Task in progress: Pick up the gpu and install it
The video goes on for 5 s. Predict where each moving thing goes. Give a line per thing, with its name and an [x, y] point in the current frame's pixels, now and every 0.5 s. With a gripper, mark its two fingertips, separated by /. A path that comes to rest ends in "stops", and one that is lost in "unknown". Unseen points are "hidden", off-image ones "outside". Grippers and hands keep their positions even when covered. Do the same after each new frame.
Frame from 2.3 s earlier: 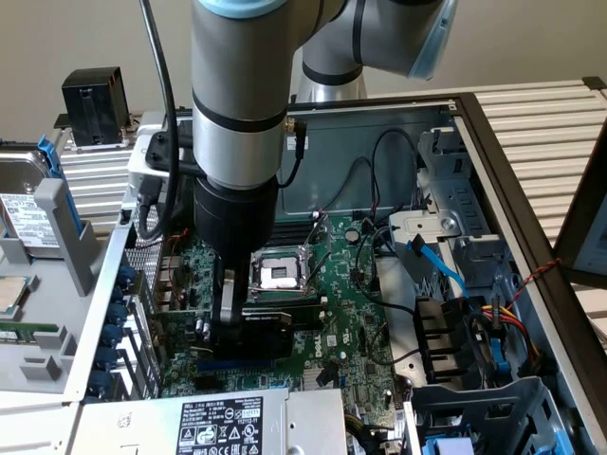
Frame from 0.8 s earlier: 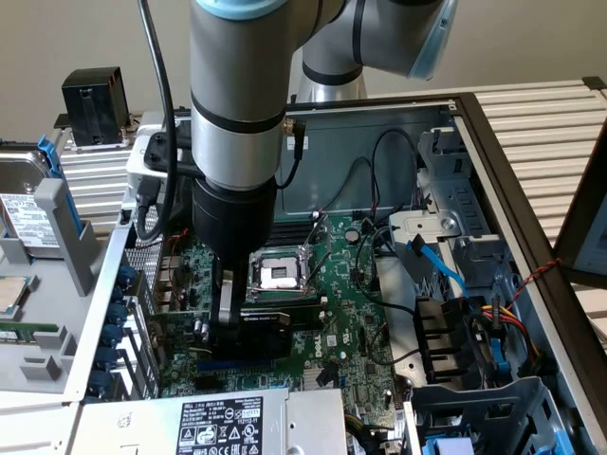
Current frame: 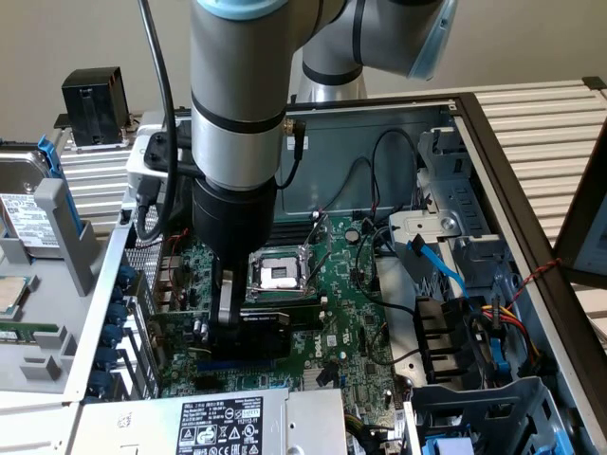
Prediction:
black graphics card: [227, 337] [228, 333] [229, 330] [231, 327] [232, 325] [233, 325] [233, 323] [232, 322] stops
gripper: [226, 345]/[228, 330] [228, 341]/[229, 326] [229, 338]/[231, 322] [231, 334]/[233, 319] [233, 332]/[235, 316] [235, 331]/[236, 316] [235, 329]/[236, 314] [233, 328]/[235, 313] [232, 328]/[233, 312] stops

